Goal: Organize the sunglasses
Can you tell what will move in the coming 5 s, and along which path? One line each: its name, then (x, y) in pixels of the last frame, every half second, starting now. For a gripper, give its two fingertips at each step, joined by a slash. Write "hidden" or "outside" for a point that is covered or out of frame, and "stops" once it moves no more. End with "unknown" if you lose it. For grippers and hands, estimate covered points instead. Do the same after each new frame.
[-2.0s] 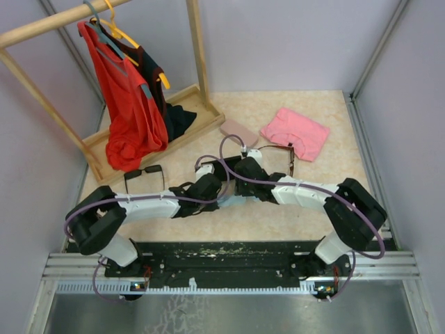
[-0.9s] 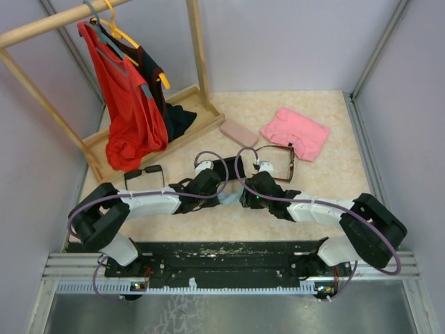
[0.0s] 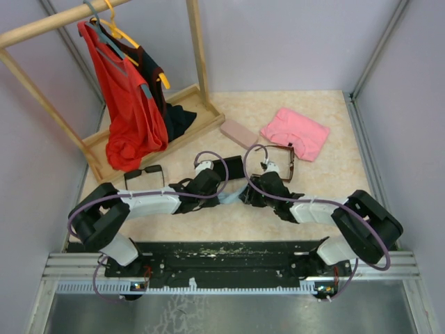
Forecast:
robot's right gripper: (241, 196)/(248, 197) (241, 196)/(248, 197) (239, 195)/(248, 194) (235, 198)/(243, 196) (237, 202)/(244, 200) (242, 201)/(251, 198) (241, 187)/(251, 184) (241, 195)/(252, 193) (237, 195)/(245, 192) stops

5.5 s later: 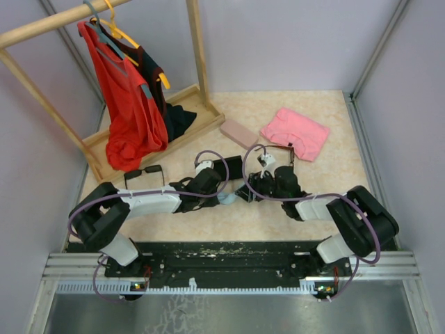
light blue cleaning cloth: (226, 198) (227, 199) (227, 200) (226, 201) (221, 204) (219, 204) (221, 202) (221, 201) (220, 200) (218, 201) (216, 201)
robot's left gripper: (216, 200)/(216, 200) (216, 200)/(216, 200) (214, 199)/(214, 199) (208, 198)/(208, 198) (201, 207)/(201, 207) (200, 206)/(200, 206) (201, 198)/(201, 198) (201, 193)/(201, 193) stops
robot's right gripper: (236, 191)/(244, 188) (238, 190)/(243, 188) (241, 191)/(241, 190) (237, 199)/(237, 199) (234, 205)/(236, 205) (228, 194)/(231, 193) (232, 186)/(233, 186) (235, 182)/(240, 182) (232, 199)/(239, 201) (228, 198)/(234, 200) (224, 195)/(229, 197)

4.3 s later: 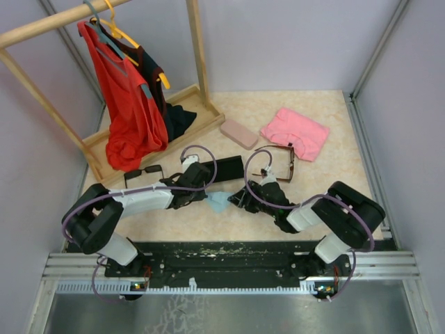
robot's right gripper: (229, 198)/(236, 201) (226, 196)/(232, 199) (222, 194)/(228, 197) (222, 193)/(226, 195) (223, 196)/(228, 198) (223, 196)/(226, 197) (224, 197)/(224, 197) stops

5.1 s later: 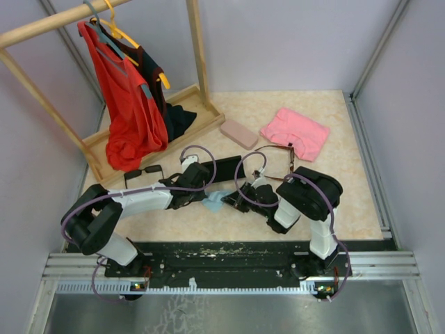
light blue cleaning cloth: (216, 200) (216, 200) (215, 198) (212, 196) (213, 202) (216, 216) (218, 212) (218, 204) stops
robot's left gripper: (202, 193)/(202, 193) (201, 192)/(201, 192) (199, 188)/(199, 188) (196, 189)/(196, 189) (200, 197)/(200, 197) (200, 211)/(200, 211) (200, 200)/(200, 200) (202, 189)/(202, 189) (205, 193)/(205, 193) (203, 198)/(203, 198) (202, 203)/(202, 203)
robot's right gripper: (222, 198)/(222, 199) (222, 193)/(222, 193) (225, 191)/(225, 191) (226, 196)/(226, 196) (223, 199)/(223, 199) (224, 208)/(224, 208) (228, 200)/(228, 200) (227, 188)/(227, 188) (229, 192)/(229, 192) (231, 197)/(231, 197) (233, 203)/(233, 203)

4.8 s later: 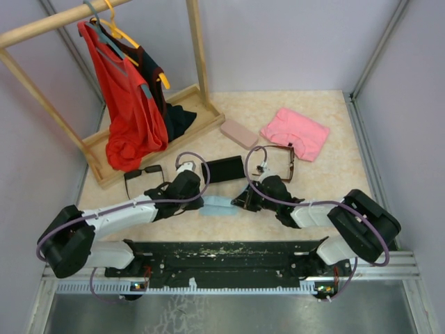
robot's left gripper: (202, 201)/(202, 201) (203, 205)/(203, 205) (203, 208)/(203, 208) (203, 210)/(203, 210) (203, 210)/(203, 210) (196, 209)/(205, 208) (190, 195)/(200, 194) stops
robot's right gripper: (232, 201)/(232, 201) (234, 206)/(234, 206) (234, 208)/(234, 208) (234, 205)/(234, 205) (235, 205)/(237, 206) (238, 201)/(243, 201) (237, 194)/(247, 193) (229, 199)/(239, 196) (230, 200)/(239, 198) (230, 202)/(237, 200) (230, 199)/(231, 199)

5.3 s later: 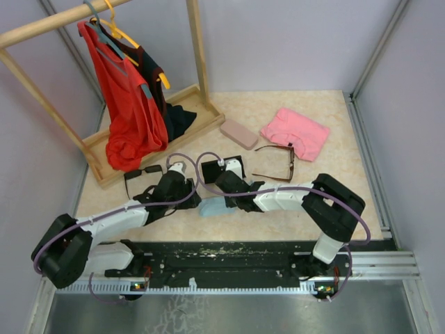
robot's left gripper: (189, 200)/(200, 199) (191, 202)/(200, 201) (195, 204)/(204, 204) (198, 203)/(202, 202) (202, 201)/(202, 201) (202, 201)/(202, 201) (202, 201)/(202, 201) (202, 201)/(202, 201) (203, 202)/(203, 202) (207, 203)/(207, 203) (207, 195)/(207, 195)
robot's right gripper: (229, 199)/(229, 199) (228, 198)/(228, 198) (228, 198)/(228, 198) (228, 199)/(229, 198) (228, 199)/(229, 199) (231, 202)/(239, 200) (228, 200)/(236, 197) (228, 200)/(231, 198) (228, 199)/(228, 199) (230, 194)/(230, 194) (230, 184)/(230, 184)

